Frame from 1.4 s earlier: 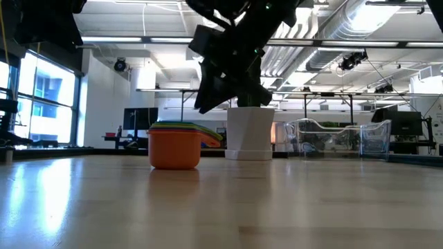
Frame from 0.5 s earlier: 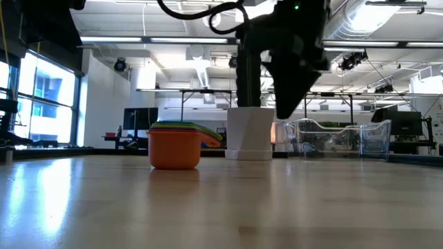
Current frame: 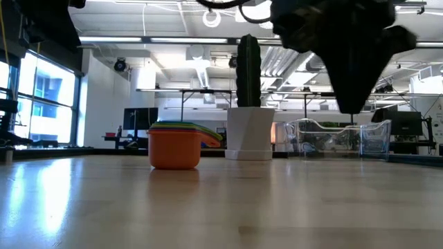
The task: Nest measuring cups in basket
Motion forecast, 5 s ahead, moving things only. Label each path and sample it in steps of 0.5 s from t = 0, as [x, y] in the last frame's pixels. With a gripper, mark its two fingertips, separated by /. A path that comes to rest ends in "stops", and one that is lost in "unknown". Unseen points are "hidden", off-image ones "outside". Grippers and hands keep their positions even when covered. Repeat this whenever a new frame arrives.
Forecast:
small purple measuring cup: hidden hidden hidden hidden hidden hidden hidden hidden hidden [201, 84] [192, 89]
robot's left gripper: [78, 52]/[80, 46] [78, 52]/[80, 46] [78, 52]/[80, 46] [78, 52]/[80, 46] [78, 52]/[80, 46] [78, 52]/[80, 46] [78, 52]/[80, 46] [79, 52]/[81, 46] [80, 52]/[85, 46] [87, 54]/[93, 47] [86, 54]/[92, 47]
robot's right gripper: [348, 114]/[354, 115] outside outside outside outside outside outside [430, 164]/[430, 164] [254, 105]/[254, 105] [204, 90]/[204, 90] [184, 94]/[184, 94]

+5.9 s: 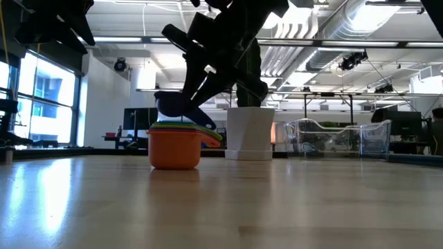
small purple measuring cup: [180, 107] [182, 111] [183, 115] [183, 129] stops
robot's right gripper: [186, 112]/[182, 108] [189, 113]/[184, 110] [189, 114]/[184, 110] [191, 115]/[183, 109] [200, 117]/[196, 112] [199, 103]/[201, 101] [184, 70]/[189, 72] [181, 67]/[189, 69] [194, 70]/[189, 76] [205, 90]/[192, 93] [207, 121]/[192, 119]

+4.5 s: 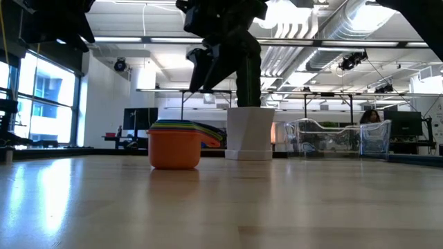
small purple measuring cup: [182, 131] [182, 131] [182, 131] [181, 131] [178, 131] [177, 130] [178, 129] [177, 129] [179, 129] [184, 123] [196, 111]
orange measuring cup with nested colourful cups: [179, 145] [179, 145] [179, 145] [178, 145] [176, 145] [175, 144] [176, 142] [175, 142] [177, 143] [181, 137] [192, 125]
robot's right gripper: [205, 90]/[192, 93] [207, 121]/[192, 119] [209, 133]/[194, 131] [211, 141]/[196, 139] [209, 146]/[193, 143] [206, 153]/[197, 151] [212, 154]/[204, 152] [212, 154]/[204, 152] [213, 154]/[206, 151] [217, 152]/[211, 150] [221, 139]/[217, 139]

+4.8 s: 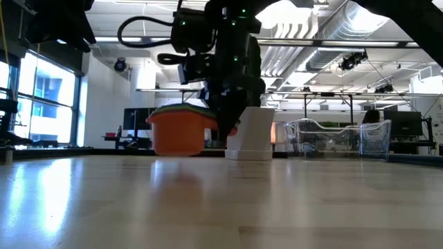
small purple measuring cup: [189, 116] [207, 103] [225, 90] [260, 83] [306, 78] [318, 84] [320, 112] [325, 133] [327, 139] stops
orange measuring cup with nested colourful cups: [185, 130] [203, 116] [222, 103] [257, 93] [304, 86] [314, 91] [317, 119] [323, 141] [326, 146] stops
robot's right gripper: [221, 141]/[216, 140] [226, 131]/[224, 131] [242, 110]/[240, 111] [290, 101]/[289, 101] [330, 94]/[331, 93] [332, 100]/[334, 99] [335, 123]/[335, 121] [346, 143]/[346, 142] [348, 145]/[347, 144] [348, 146]/[347, 143] [344, 132]/[344, 130]

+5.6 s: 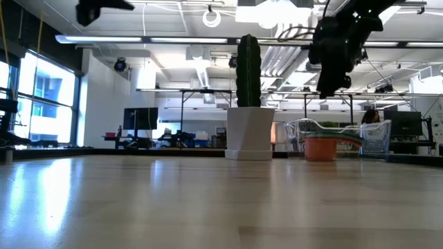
robot's left gripper: [131, 13]/[133, 3] [141, 16]/[142, 7] [121, 21]/[118, 12] [112, 43]/[108, 35] [114, 60]/[110, 52] [114, 61]/[111, 53] [114, 61]/[111, 54] [117, 63]/[114, 56] [118, 63]/[115, 57] [119, 66]/[118, 61] [119, 66]/[118, 61]
robot's right gripper: [317, 94]/[320, 101] [289, 39]/[292, 52] [279, 9]/[283, 27] outside/[277, 15] outside outside/[335, 5] [337, 33]/[330, 51] [342, 57]/[334, 74] [358, 62]/[346, 80] [359, 63]/[346, 80] [360, 66]/[347, 82]

